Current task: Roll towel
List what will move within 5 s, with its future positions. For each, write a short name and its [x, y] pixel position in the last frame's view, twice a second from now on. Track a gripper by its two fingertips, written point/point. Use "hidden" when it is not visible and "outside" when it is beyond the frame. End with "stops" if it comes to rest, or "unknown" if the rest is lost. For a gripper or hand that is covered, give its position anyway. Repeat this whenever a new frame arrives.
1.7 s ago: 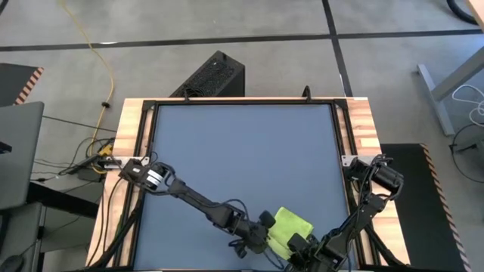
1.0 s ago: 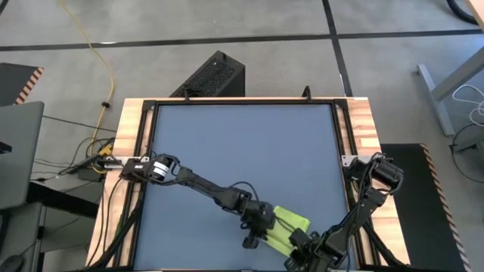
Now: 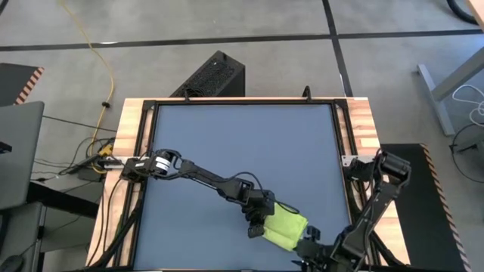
lime green towel: [284, 227] [284, 227] [284, 226] [284, 226] [287, 232] [287, 233] [287, 233] [289, 234] [287, 236] [282, 240] [281, 240]
robot's left gripper: [262, 229]/[262, 229] [262, 230]/[262, 230] [262, 231]/[262, 231] [263, 228]/[263, 232] [267, 229]/[263, 235] [269, 231]/[265, 237] [271, 232]/[267, 237] [272, 233]/[268, 238] [268, 239]/[268, 239] [257, 246]/[257, 246] [255, 246]/[255, 246]
robot's right gripper: [291, 262]/[292, 250] [283, 250]/[285, 239] [283, 255]/[286, 245] [286, 247]/[287, 246] [288, 253]/[288, 253] [287, 253]/[287, 253] [286, 252]/[286, 252] [285, 255]/[286, 255] [285, 257]/[286, 257] [285, 262]/[286, 261] [282, 260]/[284, 258]

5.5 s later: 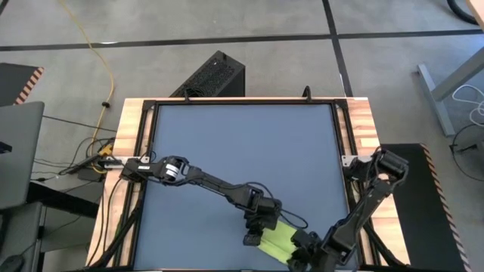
robot's left gripper: [257, 241]/[257, 241] [259, 239]/[259, 239] [260, 237]/[260, 237] [260, 237]/[260, 239] [265, 231]/[262, 235] [267, 245]/[262, 248] [267, 240]/[263, 244] [266, 240]/[260, 245] [269, 240]/[262, 247] [270, 235]/[266, 240] [264, 239]/[264, 239]

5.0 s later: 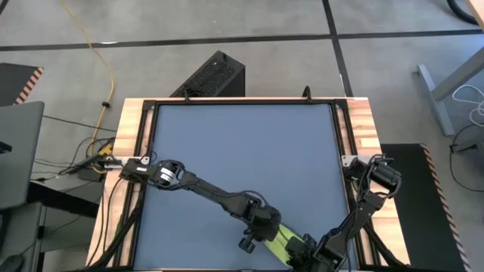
robot's left gripper: [264, 239]/[264, 239] [260, 238]/[260, 238] [263, 235]/[263, 235] [265, 231]/[265, 231] [265, 231]/[265, 231] [268, 227]/[268, 229] [259, 223]/[257, 226] [266, 230]/[265, 231] [259, 219]/[259, 219] [262, 233]/[262, 234] [265, 241]/[258, 249]
robot's right gripper: [288, 265]/[289, 264] [291, 261]/[292, 260] [291, 260]/[295, 256] [292, 263]/[298, 254] [288, 256]/[292, 248] [290, 255]/[292, 250] [291, 253]/[291, 253] stops

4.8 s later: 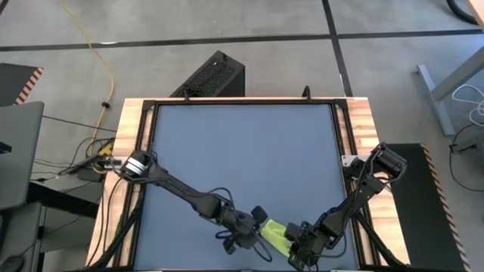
robot's left gripper: [262, 237]/[257, 242] [267, 236]/[260, 243] [269, 235]/[263, 242] [270, 230]/[265, 236] [272, 227]/[267, 233] [272, 227]/[268, 233] [262, 229]/[262, 229] [260, 233]/[259, 233] [257, 230]/[257, 230] stops
robot's right gripper: [290, 254]/[290, 254] [290, 256]/[290, 255] [288, 254]/[288, 254] [287, 255]/[287, 254] [287, 255]/[287, 255] [286, 255]/[286, 254] [286, 256]/[287, 256] [290, 251]/[290, 249] [291, 245]/[294, 240] [282, 249]/[284, 244] [280, 240]/[280, 240]

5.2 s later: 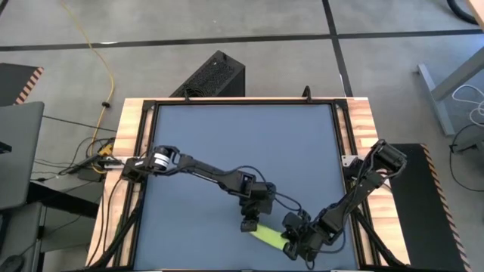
robot's left gripper: [257, 228]/[257, 230] [258, 227]/[257, 229] [253, 213]/[251, 220] [268, 228]/[263, 237] [267, 238]/[262, 247] [272, 239]/[266, 249] [271, 239]/[266, 249] [272, 238]/[267, 248] [273, 231]/[268, 241] [268, 228]/[263, 242] [261, 229]/[259, 237]
robot's right gripper: [281, 236]/[281, 236] [281, 235]/[282, 235] [281, 233]/[281, 233] [280, 231]/[280, 230] [281, 244]/[281, 244] [280, 256]/[280, 255] [274, 257]/[274, 257] [273, 245]/[273, 245] [272, 239]/[272, 238] stops

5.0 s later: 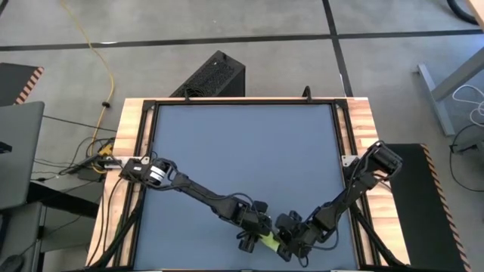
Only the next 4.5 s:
lime green towel: [265, 237] [257, 226] [233, 205] [197, 177] [184, 168] [186, 172] stops
robot's left gripper: [261, 229]/[259, 237] [256, 229]/[256, 230] [248, 198]/[248, 198] [196, 167]/[197, 168] [183, 170]/[184, 170] [186, 174]/[192, 174] [180, 177]/[191, 178] [181, 170]/[191, 171] [203, 161]/[209, 165] [203, 167]/[205, 171]
robot's right gripper: [273, 240]/[274, 239] [289, 230]/[290, 229] [299, 212]/[300, 210] [291, 197]/[292, 196] [279, 196]/[280, 195] [278, 196]/[279, 195] [280, 202]/[281, 201] [280, 206]/[281, 205] [276, 198]/[276, 197] [270, 188]/[271, 187]

